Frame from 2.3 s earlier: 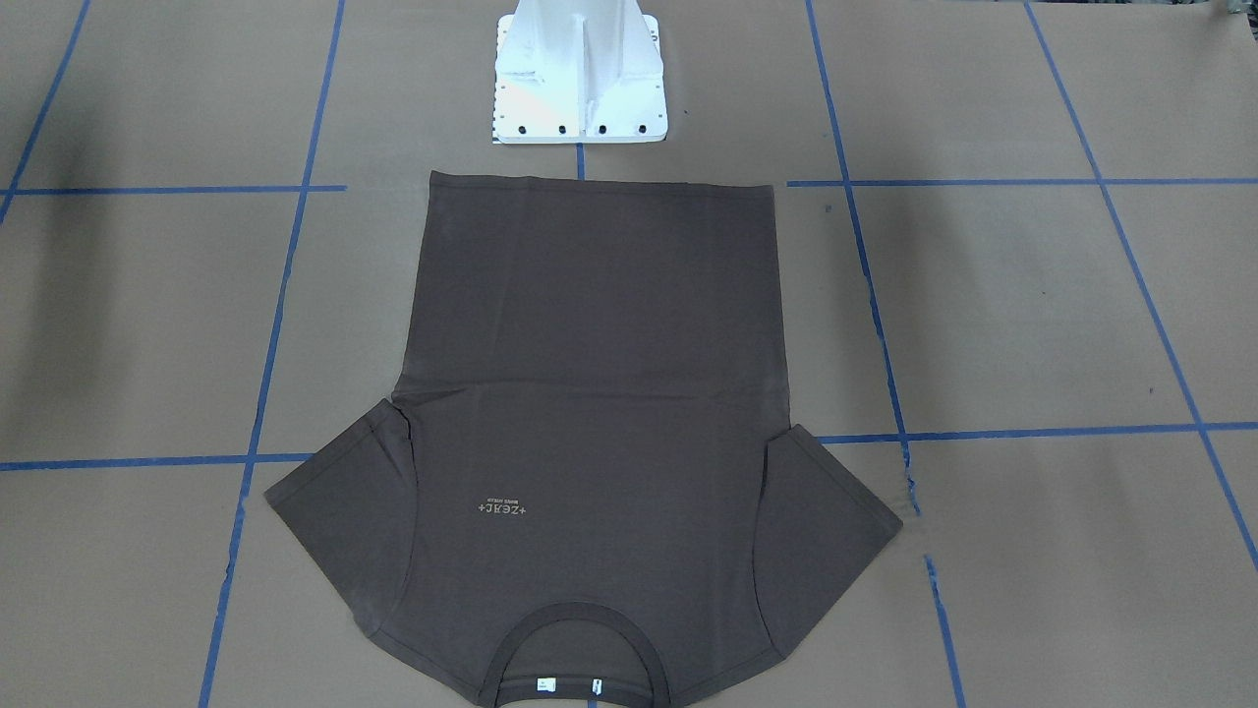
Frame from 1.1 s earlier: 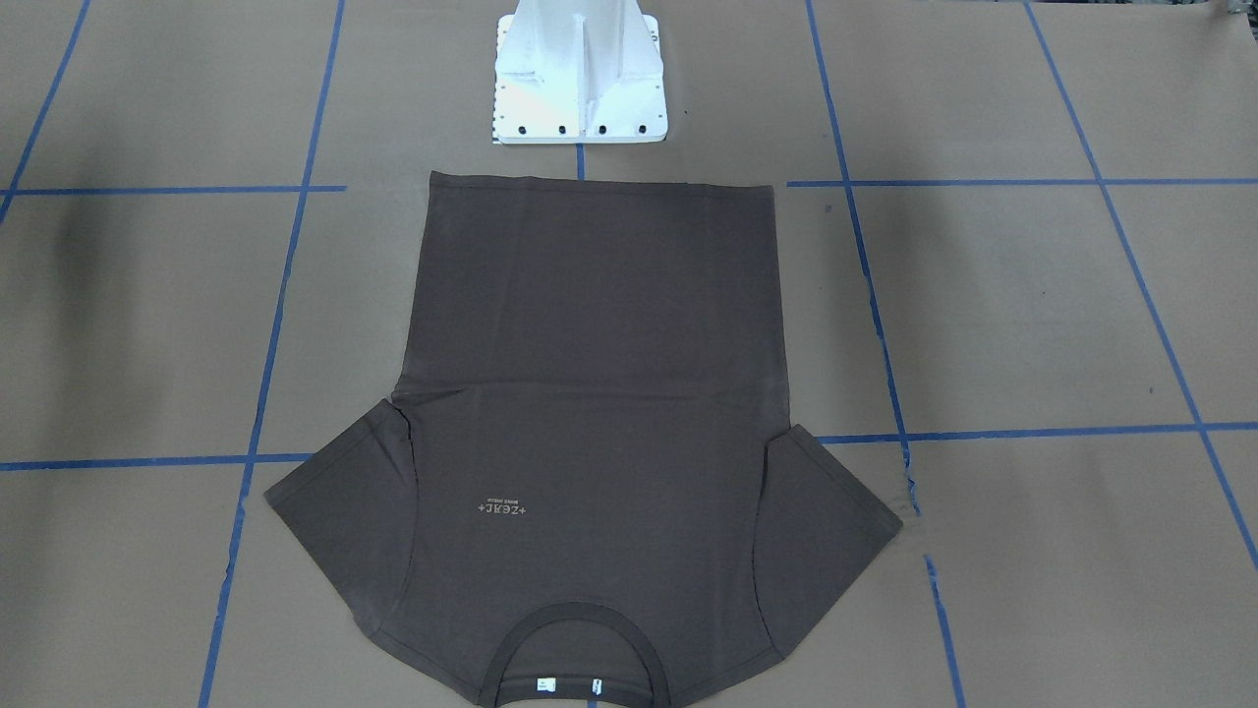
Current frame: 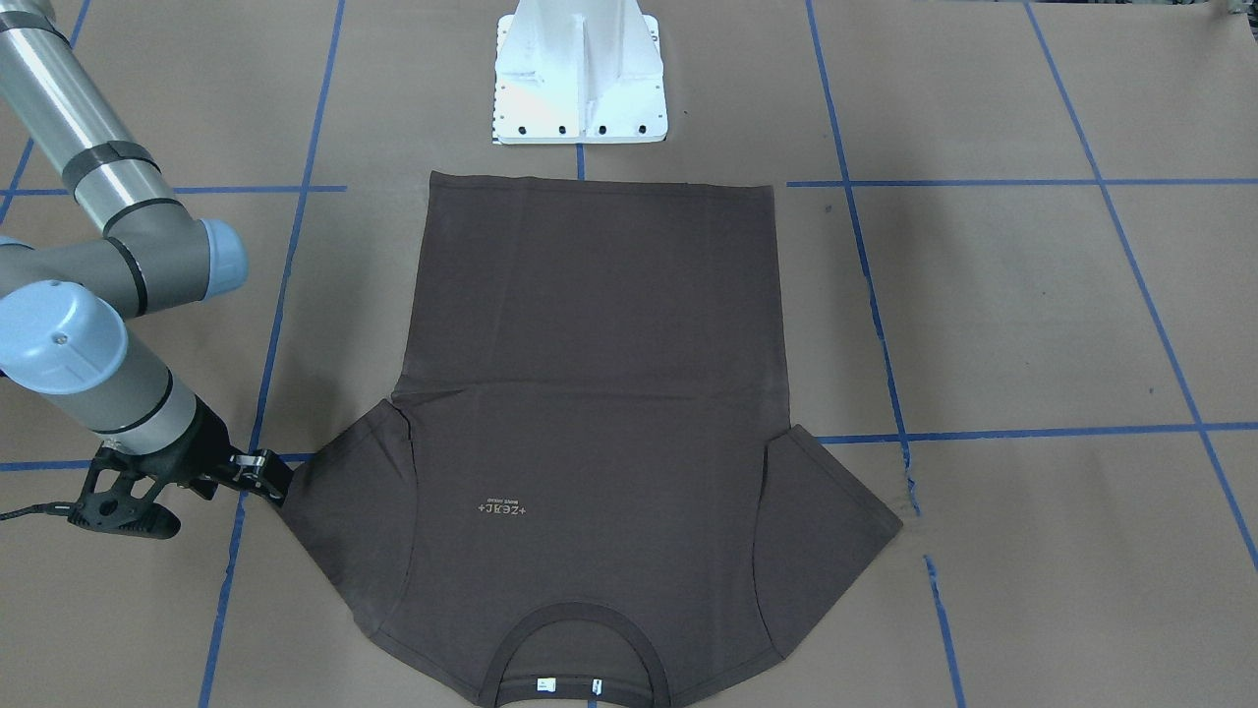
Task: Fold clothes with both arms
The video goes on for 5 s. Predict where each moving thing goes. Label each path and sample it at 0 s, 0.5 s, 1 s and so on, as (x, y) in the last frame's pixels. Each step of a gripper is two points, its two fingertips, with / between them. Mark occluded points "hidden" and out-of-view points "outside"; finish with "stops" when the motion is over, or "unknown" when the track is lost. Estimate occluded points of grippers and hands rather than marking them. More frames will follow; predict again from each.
robot's left gripper: outside outside outside outside outside outside outside outside/(1239, 246) outside/(1239, 252) outside/(1238, 256) (1242, 318)/(1174, 289)
robot's right gripper: (282, 509)/(219, 501) (296, 513)/(242, 503) (298, 508)/(257, 501) (301, 504)/(272, 500) (312, 492)/(311, 492) (424, 492)/(422, 492) (503, 500)/(497, 499) (578, 498)/(511, 499) (595, 543)/(476, 568) (592, 535)/(466, 561) (591, 492)/(471, 515)

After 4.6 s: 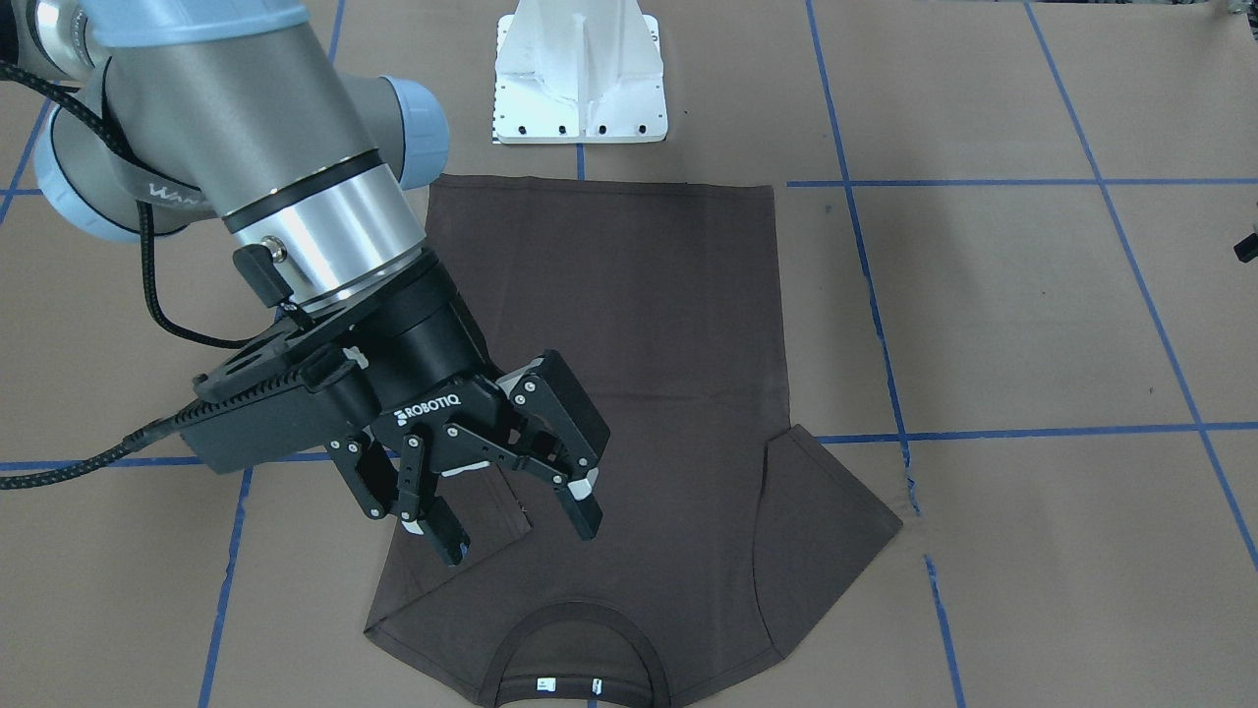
robot's left gripper: outside/(1236, 257) (1222, 327)/(1155, 297) (1080, 421)/(1010, 393) (960, 508)/(892, 497) (925, 525)/(868, 523) (906, 519)/(861, 517) (905, 519)/(863, 517) (897, 521)/(871, 521) (874, 525)/(873, 525) (758, 508)/(756, 508) (716, 520)/(714, 520)
robot's right gripper: (593, 533)/(467, 559) (577, 474)/(463, 497) (520, 399)/(429, 423) (518, 367)/(432, 393) (513, 354)/(428, 381) (500, 359)/(416, 384) (421, 378)/(340, 397) (405, 375)/(325, 394) (402, 375)/(322, 393) (390, 376)/(311, 394) (389, 377)/(310, 394)

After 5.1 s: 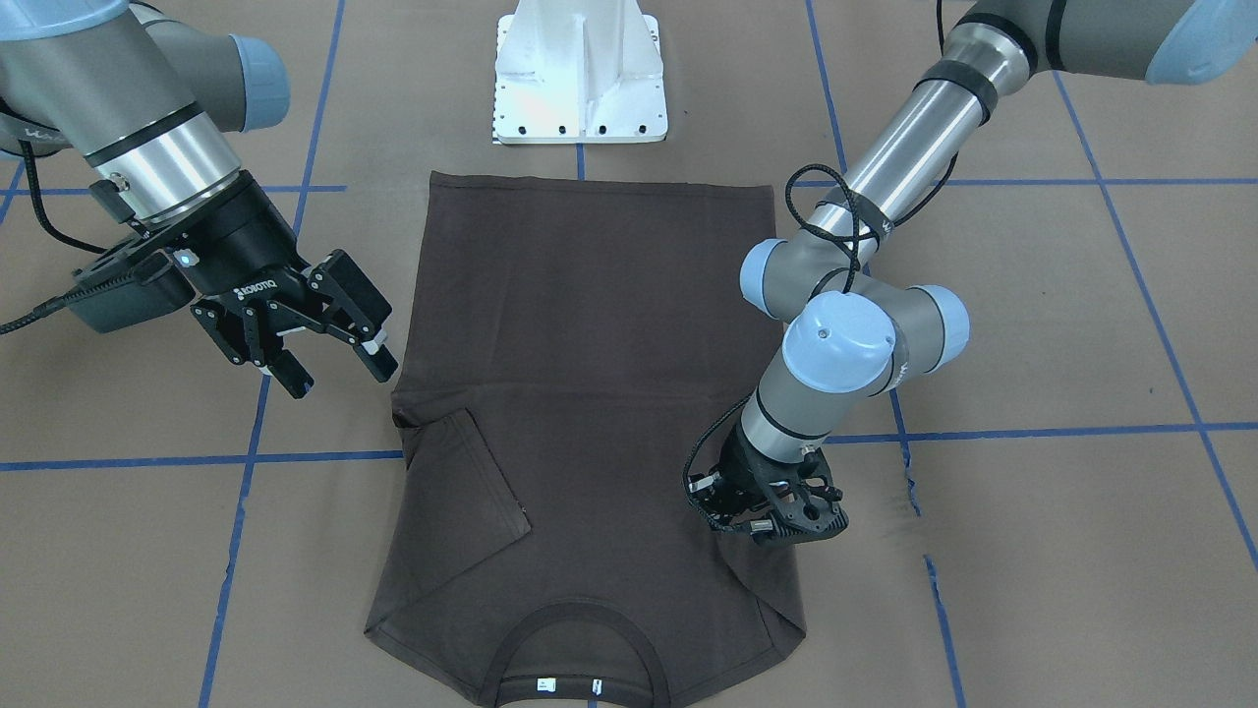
robot's left gripper: (716, 523)/(714, 523) (713, 505)/(700, 506) (730, 377)/(684, 371) (740, 338)/(696, 331) (747, 342)/(703, 337) (750, 340)/(704, 335) (755, 341)/(707, 335) (758, 342)/(708, 336) (760, 334)/(703, 327) (803, 244)/(752, 239) (804, 196)/(757, 200)
robot's right gripper: (389, 378)/(310, 395) (392, 360)/(317, 376) (424, 262)/(367, 262) (458, 204)/(407, 189) (455, 178)/(413, 158) (452, 183)/(415, 165) (447, 191)/(414, 174) (439, 189)/(430, 185) (446, 188)/(445, 187) (442, 190)/(440, 190) (436, 194)/(435, 193)

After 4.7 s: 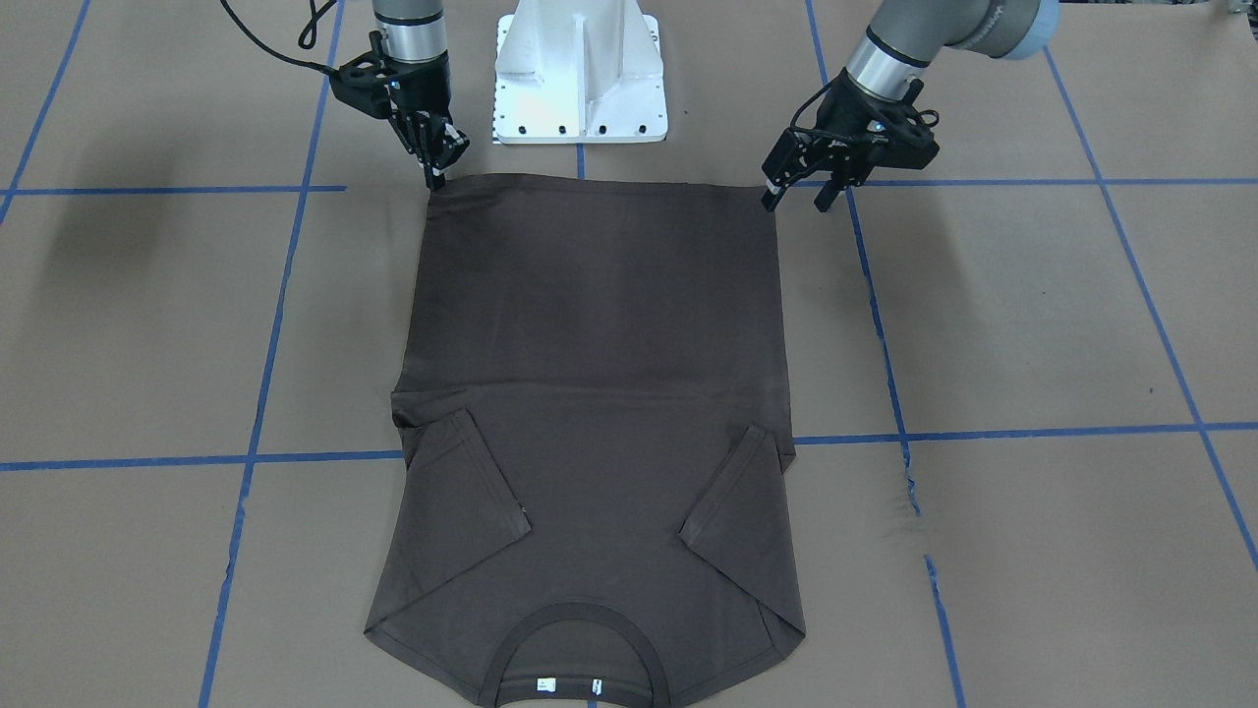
dark brown T-shirt: (590, 446) (590, 446) (590, 446) (590, 446) (590, 446) (590, 446) (590, 446) (593, 429) (597, 390) (602, 379) (607, 411)
robot's left gripper: (815, 212)/(765, 211) (795, 195)/(749, 201) (780, 193)/(738, 200) (775, 194)/(742, 199) (771, 195)/(747, 199) (773, 195)/(751, 199) (764, 197)/(763, 198) (743, 161)/(742, 162) (726, 85)/(725, 85) (730, 96)/(730, 96) (776, 257)/(775, 257)
robot's right gripper: (437, 193)/(436, 192) (435, 194)/(434, 194) (427, 194)/(426, 194) (426, 192)/(425, 191) (427, 191)/(426, 191) (427, 191)/(426, 190) (427, 191)/(426, 191) (420, 173)/(419, 173) (411, 129)/(410, 128) (413, 158)/(411, 158) (420, 291)/(418, 290)

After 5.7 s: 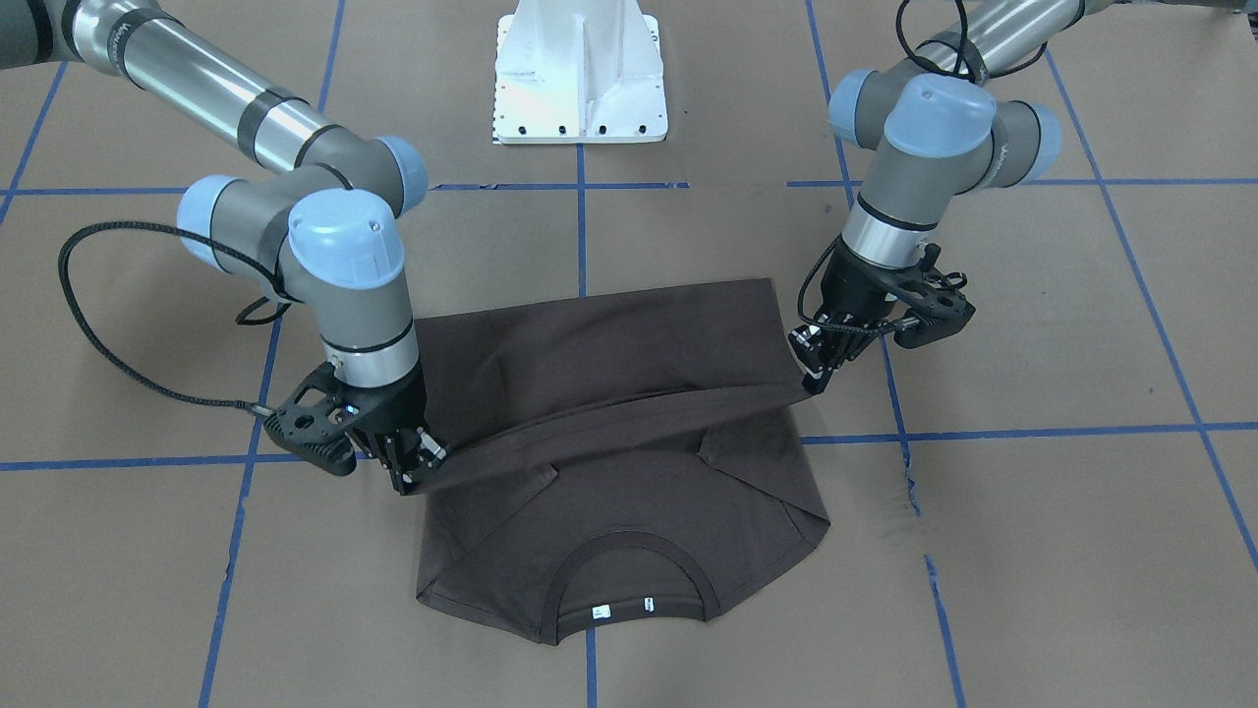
robot's left gripper: (811, 389)/(810, 390) (834, 417)/(833, 417) (845, 440)/(845, 440) (843, 454)/(842, 454) (860, 470)/(860, 471) (864, 478)/(863, 479) (866, 485)/(860, 487) (861, 483)/(847, 486) stops
robot's right gripper: (409, 491)/(407, 490) (409, 525)/(408, 524) (406, 543)/(404, 542) (407, 547)/(405, 546) (401, 555)/(399, 555) (398, 560)/(397, 560) (424, 579)/(396, 565) (445, 516)/(408, 501) (436, 418)/(401, 400) (432, 394)/(398, 376) (434, 388)/(402, 371)

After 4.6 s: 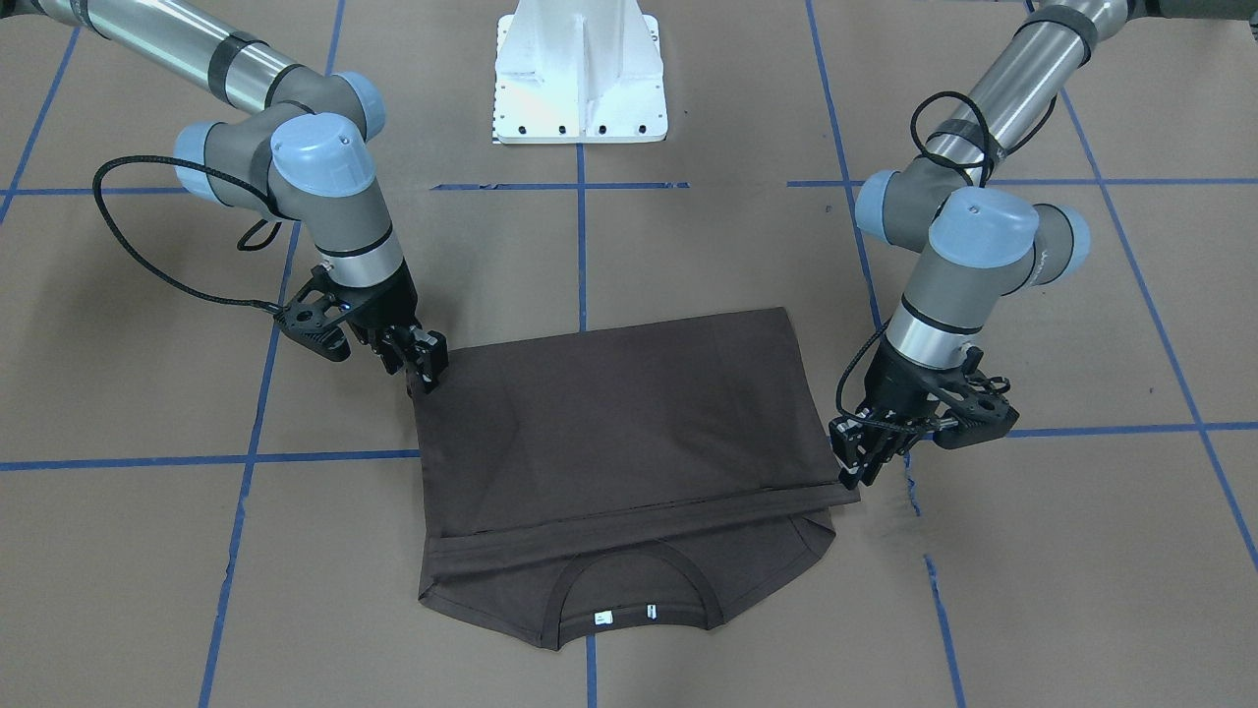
dark brown T-shirt: (623, 474) (623, 474) (623, 474) (589, 416) (540, 328) (497, 238) stops
robot's left gripper: (861, 481)/(846, 485) (861, 480)/(845, 484) (861, 480)/(846, 483) (860, 479)/(845, 482) (855, 475)/(836, 479) (812, 443)/(791, 444) (766, 339)/(733, 335) (729, 249)/(684, 248) (697, 234)/(656, 241) (699, 242)/(666, 250) (699, 244)/(669, 253)
robot's right gripper: (432, 393)/(398, 375) (435, 387)/(403, 371) (424, 376)/(423, 375) (428, 329)/(427, 329) (423, 118)/(422, 117) (439, 58)/(409, 50) (437, 119)/(379, 97) (426, 181)/(370, 156) (429, 217)/(373, 190) (436, 240)/(379, 212) (440, 248)/(384, 221)

